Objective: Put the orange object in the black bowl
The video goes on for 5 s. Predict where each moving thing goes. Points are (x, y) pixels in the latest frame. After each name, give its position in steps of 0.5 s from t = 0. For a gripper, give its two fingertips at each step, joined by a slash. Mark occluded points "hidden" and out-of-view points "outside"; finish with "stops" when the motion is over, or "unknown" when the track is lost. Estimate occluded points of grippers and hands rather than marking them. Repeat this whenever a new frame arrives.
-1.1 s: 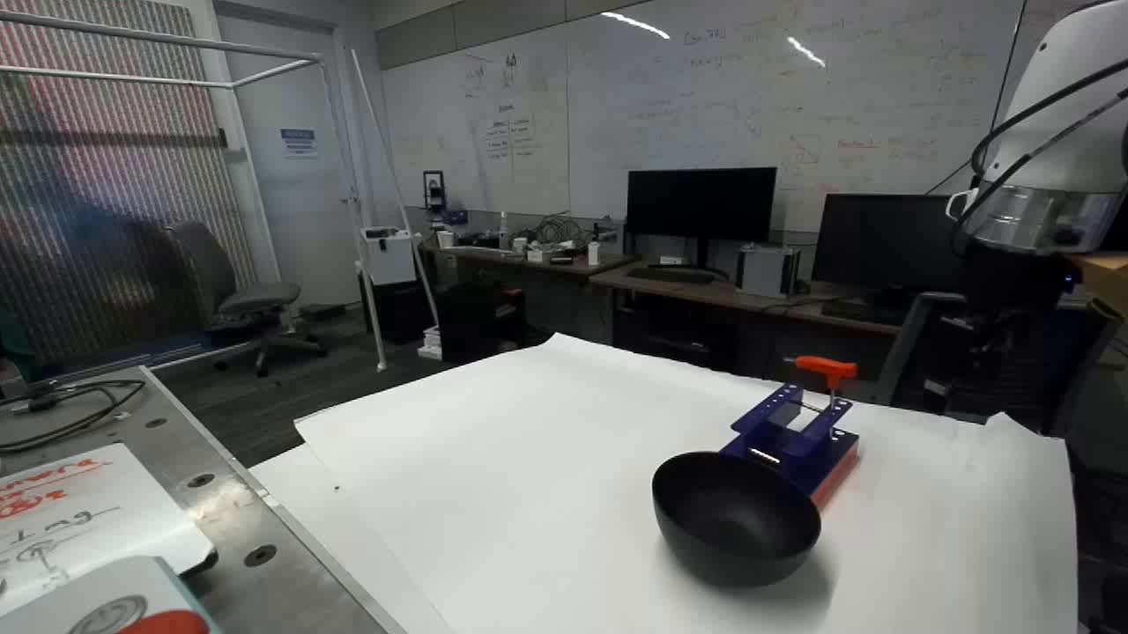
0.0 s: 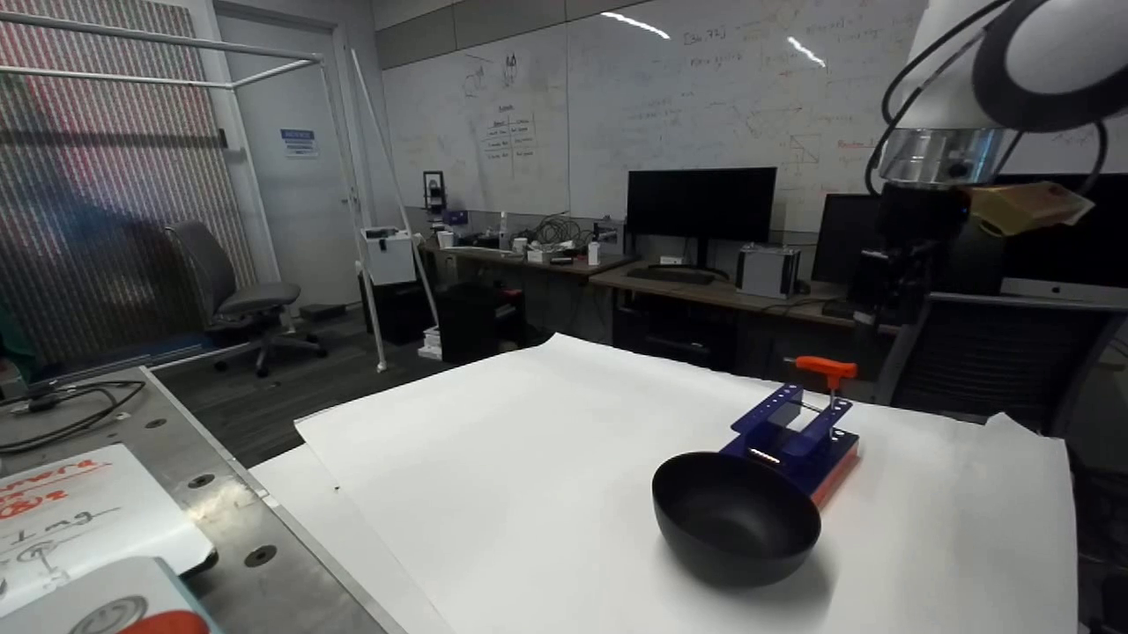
orange T-handle hex key: (827, 382) (827, 382) (827, 382) (831, 377) (835, 372) (826, 380) (815, 389) (804, 399) (788, 412) (770, 468) (770, 474)
blue and orange tool rack: (795, 444) (795, 444) (795, 444) (797, 444) (798, 444) (790, 444) (780, 445) (770, 446) stops
gripper: (905, 326)/(866, 344) (862, 326)/(828, 340) (847, 353)/(815, 368) (850, 377)/(833, 386) (842, 378)/(836, 381) (820, 326)/(812, 329) (802, 319)/(791, 316) (811, 407)/(798, 400) (796, 417)/(782, 410) (787, 472)/(768, 463) (789, 455)/(742, 435)

